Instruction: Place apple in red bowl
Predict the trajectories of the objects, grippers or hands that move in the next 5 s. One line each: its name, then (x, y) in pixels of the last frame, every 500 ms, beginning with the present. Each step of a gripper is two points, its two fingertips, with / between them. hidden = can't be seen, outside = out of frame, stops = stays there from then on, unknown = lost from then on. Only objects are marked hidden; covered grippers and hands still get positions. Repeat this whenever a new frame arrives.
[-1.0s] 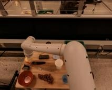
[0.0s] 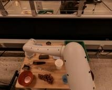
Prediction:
red-yellow apple: hidden hidden hidden (31, 53) (31, 53) (31, 54) (31, 54) (30, 54) (29, 54) (26, 56) (23, 60)
robot's right gripper: (30, 65)/(24, 57) (30, 67)/(24, 58) (31, 62)/(26, 53) (32, 60)/(28, 51) (32, 59)/(27, 50) (33, 59)/(30, 51) (33, 57)/(32, 53) (32, 55)/(31, 53) (30, 56)/(30, 54) (26, 58)/(26, 55) (25, 62)/(24, 59)

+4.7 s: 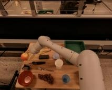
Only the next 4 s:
red-yellow apple: (25, 57) (22, 62) (20, 68) (21, 72) (22, 74) (22, 74) (22, 73) (23, 75) (25, 79)
robot's right gripper: (26, 59)/(25, 56) (25, 65)/(24, 62) (21, 70)/(20, 67) (21, 75)/(20, 71) (23, 78)/(23, 73) (23, 79)/(23, 72) (23, 82)/(22, 67) (23, 82)/(22, 67) (24, 82)/(23, 66)

